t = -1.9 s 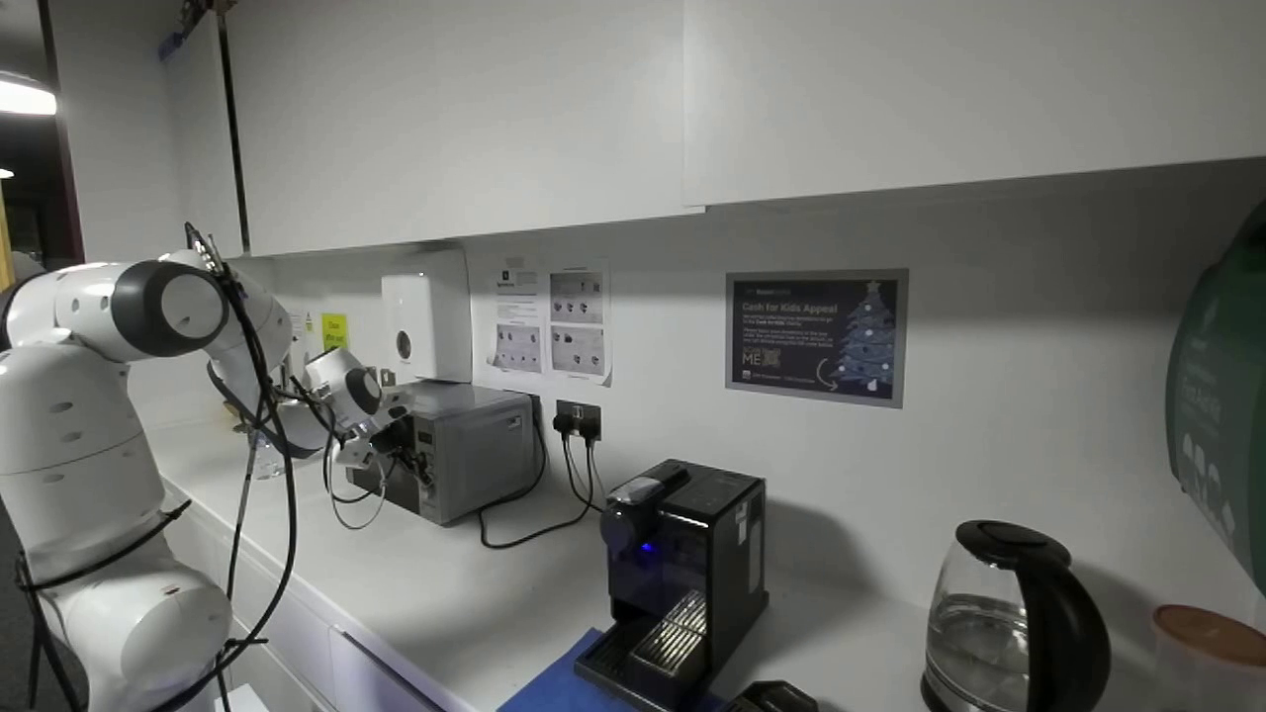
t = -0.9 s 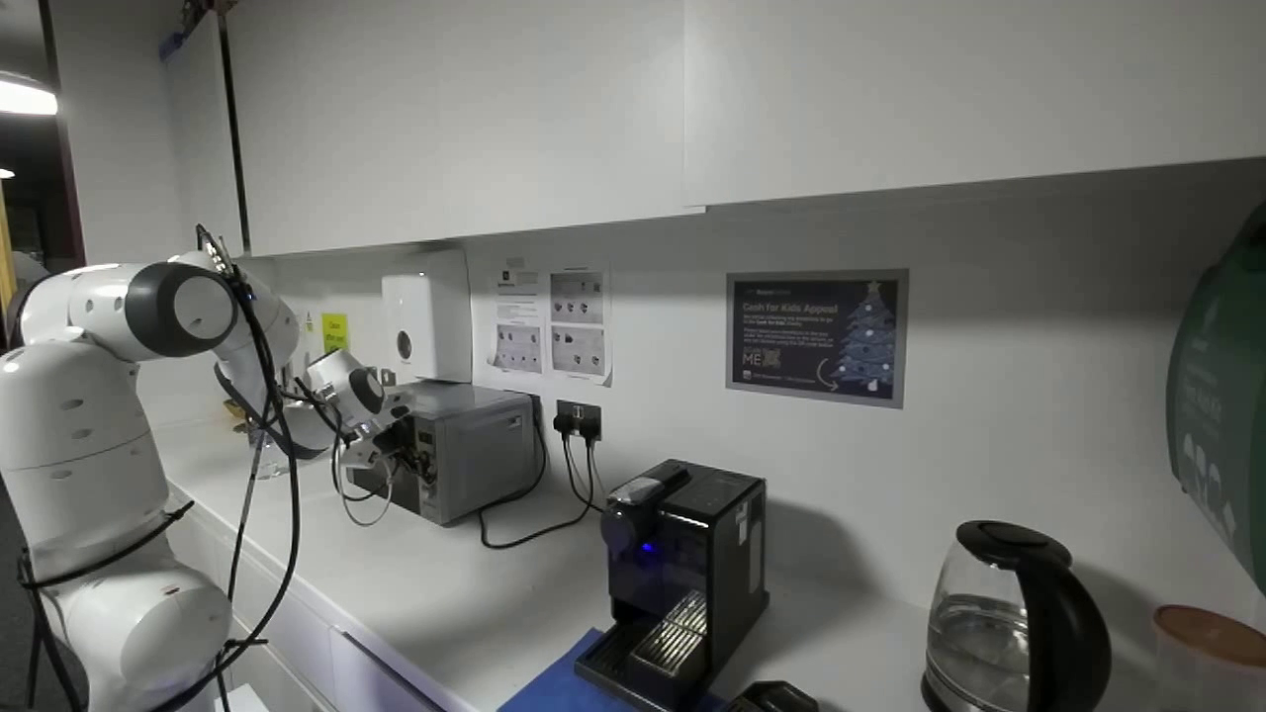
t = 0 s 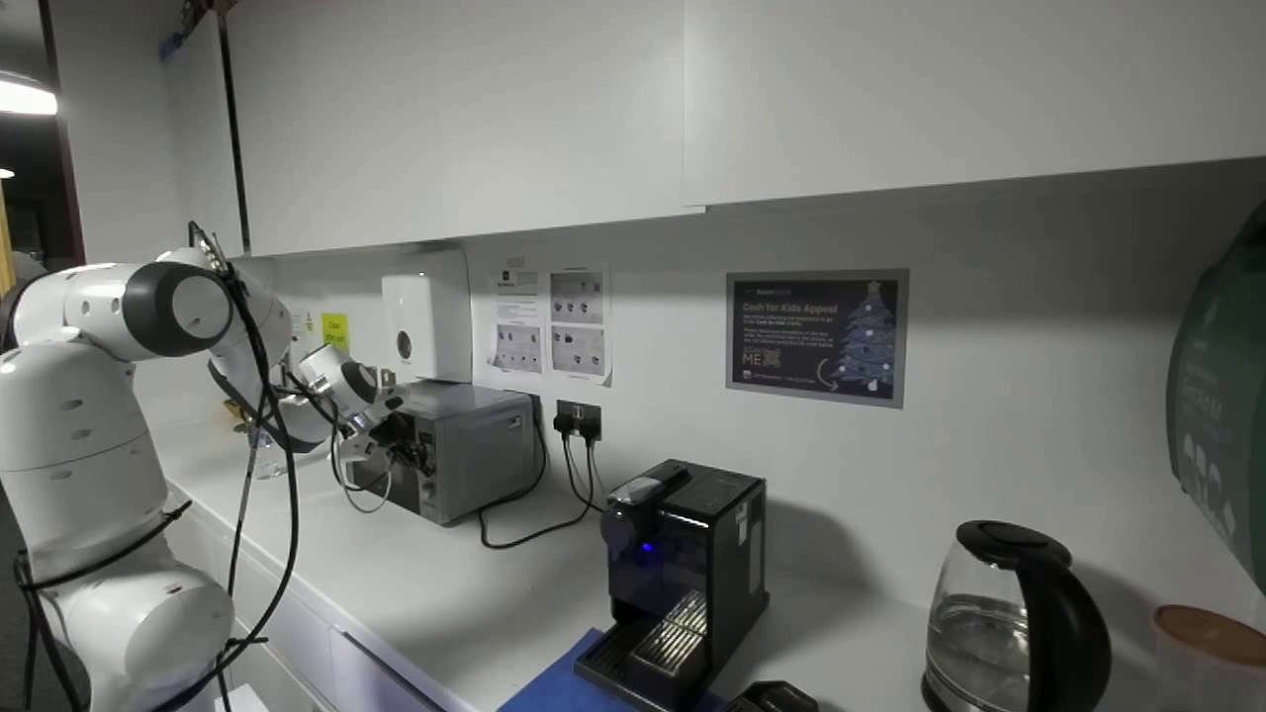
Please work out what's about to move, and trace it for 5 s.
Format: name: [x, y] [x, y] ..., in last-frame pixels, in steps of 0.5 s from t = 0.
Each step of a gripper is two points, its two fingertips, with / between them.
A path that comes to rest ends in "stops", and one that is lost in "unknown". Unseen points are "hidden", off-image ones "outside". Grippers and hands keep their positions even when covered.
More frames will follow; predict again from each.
gripper: [430, 476]/[430, 476] [427, 478]/[427, 478] [403, 494]/[403, 494] [378, 488]/[378, 488] [345, 483]/[344, 483] [316, 465]/[315, 465] [304, 446]/[303, 446] [290, 435]/[290, 435] [277, 435]/[276, 435] [280, 436]/[270, 440] [284, 433]/[261, 442]

